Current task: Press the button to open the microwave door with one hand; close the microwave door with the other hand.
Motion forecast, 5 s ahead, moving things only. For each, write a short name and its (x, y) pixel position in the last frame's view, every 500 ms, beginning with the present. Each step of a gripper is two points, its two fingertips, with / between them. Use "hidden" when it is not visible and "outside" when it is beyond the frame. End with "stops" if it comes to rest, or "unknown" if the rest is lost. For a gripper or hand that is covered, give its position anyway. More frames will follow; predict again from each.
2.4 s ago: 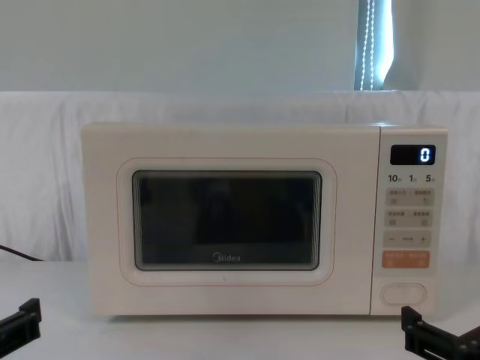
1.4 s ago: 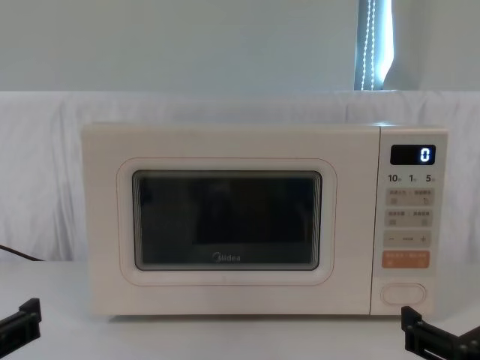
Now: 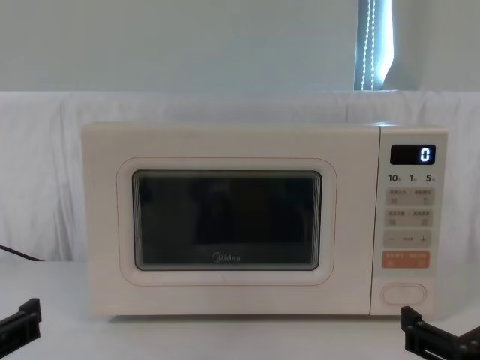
right gripper: (406, 316)/(478, 308) (406, 316)/(478, 308) (417, 313)/(474, 302) (436, 310)/(460, 305) (444, 310)/(457, 307) (446, 301)/(455, 299) (439, 286)/(448, 285) (428, 282)/(436, 281) (421, 279)/(428, 278) (416, 284)/(423, 284) (413, 289)/(420, 289)

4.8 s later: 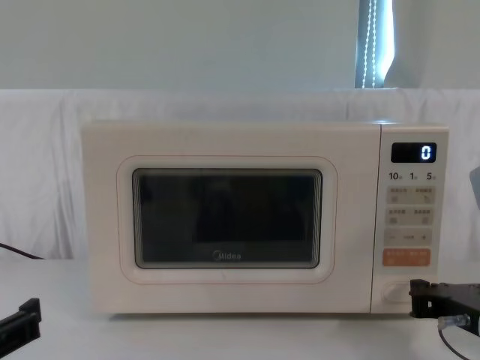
microwave door with dark window: (230, 220) (230, 220) (230, 220) (229, 219) (227, 219) (224, 219) (223, 219) (204, 233) (185, 247) (169, 259) (169, 259)
right gripper: (413, 287)/(421, 286) (411, 291)/(419, 290) (410, 293)/(418, 292) (407, 292)/(414, 292) (403, 291)/(410, 290) (399, 290)/(406, 289) (397, 290)/(404, 289) (406, 287)/(414, 287) (415, 285)/(424, 284) (427, 283)/(435, 283) (444, 287)/(453, 286)

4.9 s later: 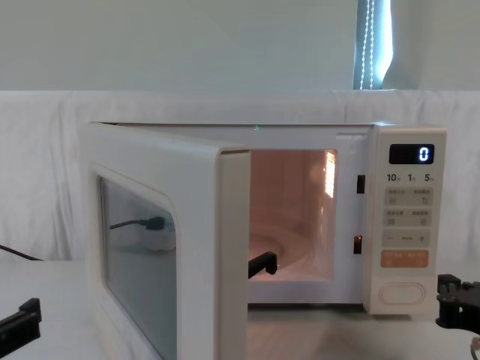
microwave door with dark window: (169, 259) (169, 259) (169, 259) (169, 259) (169, 259) (169, 259) (169, 259) (169, 259) (169, 259) (169, 259) (196, 255)
left gripper: (35, 308)/(0, 308) (35, 308)/(0, 308) (35, 308)/(0, 308) (28, 308)/(0, 308) (17, 308)/(0, 308) (5, 308)/(0, 308) outside (11, 274)/(2, 273) (53, 222)/(43, 221) (93, 191)/(85, 190) (141, 174)/(134, 173)
right gripper: (441, 283)/(449, 282) (456, 293)/(464, 292) (464, 294)/(472, 293) stops

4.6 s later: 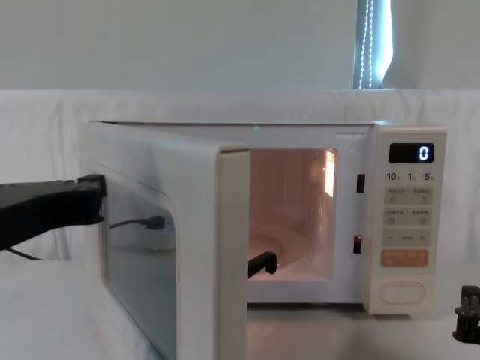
microwave door with dark window: (169, 259) (203, 254) (229, 245) (237, 235) (238, 228) (236, 225) (234, 222) stops
left gripper: (101, 185)/(93, 184) (151, 172)/(144, 170) (192, 166)/(185, 164) (220, 163)/(214, 162) (240, 170)/(233, 168) (258, 165)/(250, 164) (269, 158)/(262, 157) (272, 152)/(264, 150) (274, 145)/(266, 144) (276, 141)/(268, 140) (277, 141)/(269, 139)

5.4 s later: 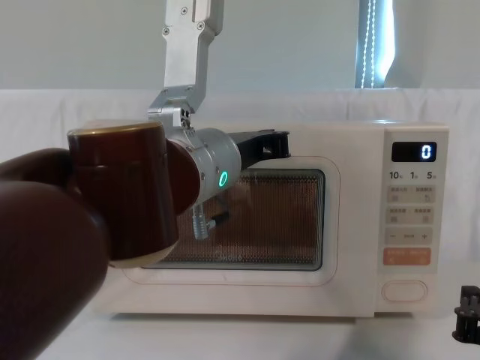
left gripper: (277, 140)/(270, 139) (276, 140)/(269, 138) (275, 141)/(268, 139) (274, 140)/(267, 138) (274, 138)/(266, 137) (249, 150)/(241, 148) (208, 170)/(200, 169) (167, 191)/(159, 189) (117, 235)/(109, 234) (67, 279)/(59, 279) (67, 280)/(59, 280)

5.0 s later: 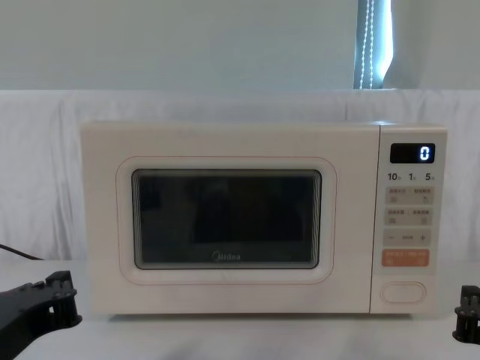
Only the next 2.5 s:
left gripper: (67, 280)/(59, 280) (67, 280)/(59, 280) (67, 280)/(59, 280) (70, 279)/(57, 280) (84, 277)/(46, 280) (99, 275)/(35, 280)
right gripper: (465, 295)/(473, 294) (462, 294)/(475, 294) (449, 293)/(478, 293) (435, 293)/(478, 293) (433, 293)/(478, 294) (430, 293)/(478, 294)

